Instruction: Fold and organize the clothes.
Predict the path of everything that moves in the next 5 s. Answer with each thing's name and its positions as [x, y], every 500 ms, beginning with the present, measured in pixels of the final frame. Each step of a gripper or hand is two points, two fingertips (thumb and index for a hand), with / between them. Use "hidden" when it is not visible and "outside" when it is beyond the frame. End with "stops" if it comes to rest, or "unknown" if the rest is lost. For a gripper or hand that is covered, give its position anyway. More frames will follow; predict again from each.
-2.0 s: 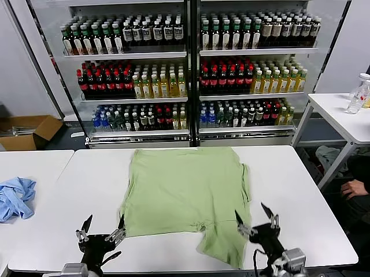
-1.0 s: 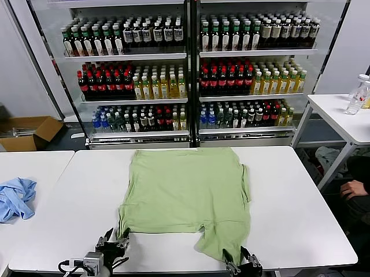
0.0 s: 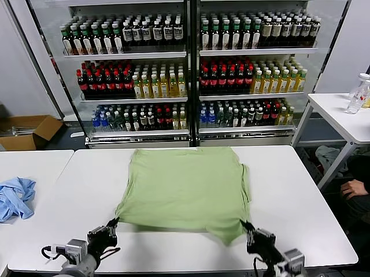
green polo shirt: [186, 190] [185, 177] [186, 176] [186, 176] [186, 177] [187, 183] [188, 196] [188, 207] stops
human hand: [342, 186]/[341, 192] [343, 185]/[342, 190] [362, 190]/[362, 194] outside outside outside outside outside outside outside outside
robot's left gripper: [116, 219]/[117, 219] [117, 196]/[119, 196] [116, 186]/[127, 187] [113, 195]/[133, 197] [122, 197]/[129, 197] [125, 207]/[126, 207] [113, 232]/[115, 232] [94, 219]/[112, 219] [102, 196]/[126, 196] [120, 177]/[141, 177] [124, 172]/[143, 172]
robot's right gripper: [246, 213]/[245, 213] [239, 177]/[238, 177] [241, 170]/[231, 174] [252, 187]/[235, 192] [245, 195]/[239, 196] [246, 203]/[245, 204] [258, 218]/[255, 219] [269, 200]/[252, 205] [256, 173]/[235, 178] [236, 162]/[217, 165] [237, 159]/[219, 162]

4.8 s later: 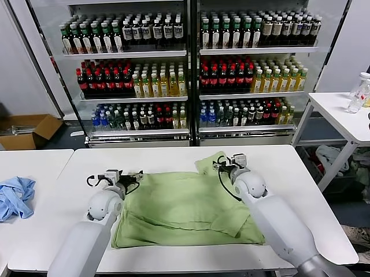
green polo shirt: [188, 207] [189, 205] [190, 204] [191, 202] [193, 205] [193, 214] [193, 216] [192, 216] [160, 215] [145, 212] [158, 212]
robot's left gripper: [122, 171]/[142, 171] [127, 174]/[140, 174] [133, 179]/[135, 179] [131, 171]/[132, 171] [128, 175]/[129, 175] [133, 195]/[134, 195] [123, 204]/[136, 205] [127, 217]/[135, 217] [108, 215]/[110, 215] [81, 187]/[82, 186] [154, 188]/[155, 188]
robot's right gripper: [234, 159]/[216, 161] [239, 161]/[224, 163] [232, 164]/[227, 164] [231, 151]/[229, 152] [242, 160]/[241, 161] [255, 193]/[253, 194] [267, 206]/[251, 208] [273, 207]/[250, 211] [277, 202]/[254, 206] [280, 198]/[256, 202] [282, 197]/[258, 201]

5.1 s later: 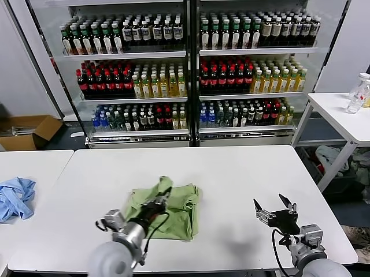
green polo shirt: [162, 212] [161, 214] [161, 213] [160, 213] [159, 213] [137, 209] [106, 200] [132, 195] [168, 198] stops
robot's left gripper: [164, 189]/[165, 189] [168, 187]/[183, 188] [126, 202]/[148, 201] [120, 213]/[139, 211] [134, 212]/[140, 210] [121, 199]/[121, 199] [71, 178]/[72, 177] [145, 185]/[146, 185] [203, 180]/[209, 179] [166, 174]/[185, 173] [118, 181]/[141, 178]
robot's right gripper: [282, 197]/[258, 200] [278, 191]/[254, 195] [278, 189]/[254, 193] [281, 189]/[257, 194] [284, 190]/[259, 195] [286, 190]/[260, 195] [284, 188]/[258, 192] [283, 182]/[257, 187] [283, 178]/[258, 182] [252, 184]/[230, 187] [210, 191]/[192, 196]

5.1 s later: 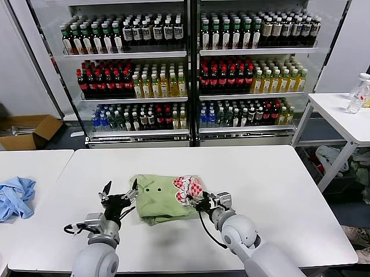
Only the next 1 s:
green polo shirt: [170, 198] [175, 196] [193, 195]
robot's left gripper: [114, 182]/[138, 179] [106, 186]/[130, 183] [107, 189]/[132, 186]
robot's right gripper: [206, 192]/[190, 196] [204, 194]/[199, 195] [230, 187]/[226, 188]

